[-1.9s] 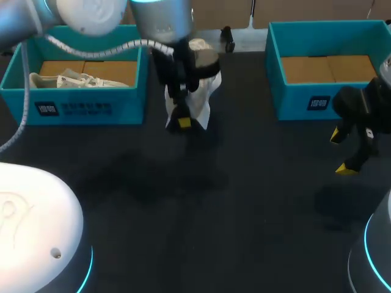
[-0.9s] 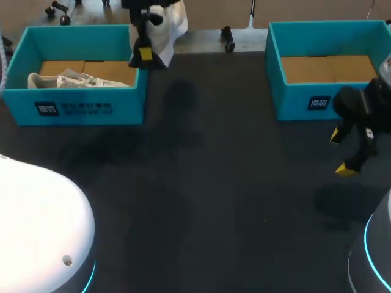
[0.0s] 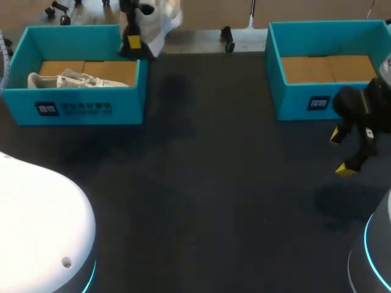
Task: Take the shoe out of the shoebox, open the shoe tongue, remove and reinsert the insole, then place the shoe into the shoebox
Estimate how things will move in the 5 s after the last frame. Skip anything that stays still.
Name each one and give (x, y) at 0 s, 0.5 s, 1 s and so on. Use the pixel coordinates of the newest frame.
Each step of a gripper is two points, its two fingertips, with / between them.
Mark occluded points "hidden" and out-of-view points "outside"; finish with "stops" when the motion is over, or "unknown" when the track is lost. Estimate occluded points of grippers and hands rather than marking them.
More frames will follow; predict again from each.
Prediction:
beige and white sneaker: (150, 21) (99, 12) (81, 9) (79, 9) (86, 11) (82, 20) (79, 29) (77, 35) (77, 37) (80, 42) (84, 49)
robot's left gripper: (138, 44)/(137, 47) (90, 27)/(90, 30) (69, 22)/(69, 24) (53, 13)/(49, 16) (46, 15)/(41, 16) (35, 20)/(29, 21) (28, 21)/(22, 22) (27, 35)/(21, 35) (28, 34)/(22, 34) (30, 34)/(23, 33) (35, 42)/(29, 42)

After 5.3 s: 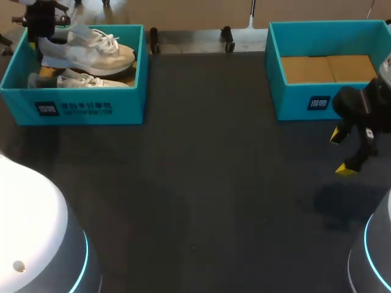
beige and white sneaker: (87, 53) (89, 54) (91, 56) (91, 58) (91, 59) stops
robot's left gripper: (41, 48)/(35, 47) (46, 49)/(40, 49) (50, 54)/(44, 54) (49, 58)/(44, 58) (51, 62)/(45, 62) (52, 62)/(43, 62) (60, 60)/(37, 62) (56, 46)/(27, 49) (47, 48)/(16, 49) (47, 52)/(16, 53) (44, 61)/(13, 62)

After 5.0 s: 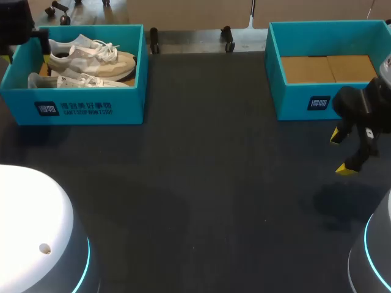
white sneaker with black N logo: (79, 87) (79, 87) (79, 87) (79, 87) (79, 87) (79, 87) (81, 86) (83, 83) (82, 78) (79, 71) (74, 58)
robot's left gripper: (44, 61)/(13, 62) (44, 64)/(12, 64) (43, 74)/(13, 74) (46, 83)/(19, 82) (47, 89)/(24, 89) (47, 92)/(25, 92) (45, 95)/(30, 94) (40, 93)/(34, 93) (38, 89)/(33, 89) (34, 81)/(29, 81) (28, 69)/(22, 69)

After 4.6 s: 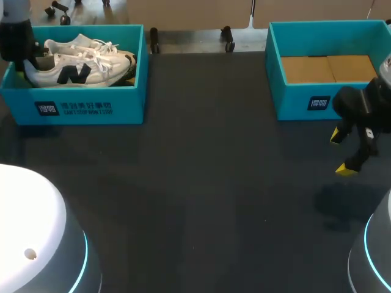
white sneaker with black N logo: (79, 70) (73, 55) (67, 41) (62, 29) (62, 30) (63, 31) (65, 37) (70, 49) (76, 71) (96, 90) (116, 109)
robot's left gripper: (33, 79)/(27, 79) (26, 66)/(21, 66) (16, 47)/(10, 46) (9, 30)/(2, 29) (8, 28)/(1, 27) (4, 32)/outside (8, 35)/(2, 34) (8, 55)/(0, 55) (14, 78)/(7, 77) (49, 108)/(42, 107) (61, 117)/(54, 116)

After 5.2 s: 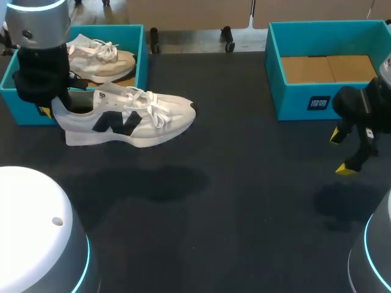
white sneaker with black N logo: (124, 117) (156, 134) (192, 147) (200, 152) (215, 176) (218, 184) (220, 187) (224, 191) stops
robot's left gripper: (61, 117)/(54, 116) (94, 134)/(87, 133) (131, 147)/(125, 146) (140, 148)/(134, 147) (157, 172)/(151, 170) (160, 180)/(154, 180) (161, 185)/(155, 185) (168, 191)/(162, 191) (170, 192)/(164, 191) (188, 191)/(161, 189) (185, 174)/(149, 180)

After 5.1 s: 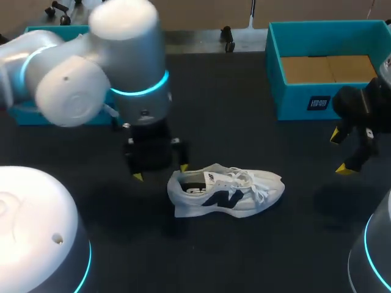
robot's left gripper: (180, 170)/(145, 177) (166, 169)/(132, 181) (152, 161)/(124, 186) (143, 159)/(124, 189) (132, 170)/(117, 201) (128, 176)/(117, 208) (128, 181)/(120, 211) (141, 182)/(137, 212) (138, 184)/(136, 211) (153, 183)/(156, 210) (153, 185)/(157, 211)

